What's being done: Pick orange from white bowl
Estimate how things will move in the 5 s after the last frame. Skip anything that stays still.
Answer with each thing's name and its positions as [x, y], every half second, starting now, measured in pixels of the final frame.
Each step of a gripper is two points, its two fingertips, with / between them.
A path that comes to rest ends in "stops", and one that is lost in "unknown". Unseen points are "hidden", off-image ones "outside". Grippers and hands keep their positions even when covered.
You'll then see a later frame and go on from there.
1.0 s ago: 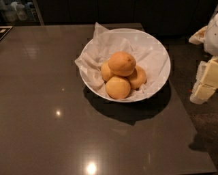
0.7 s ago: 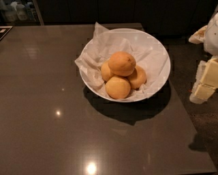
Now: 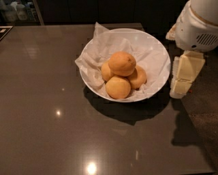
robot gripper with cream fingers: [176, 96]/[168, 37] [166, 91]/[159, 35] [155, 86]/[151, 32] [141, 81]/[139, 30] [133, 80]/[133, 32] [130, 81]/[129, 35] [126, 83]/[127, 38] [124, 83]/[124, 42] [123, 81]/[124, 45] [124, 76]/[124, 52] [124, 75]/[125, 50]

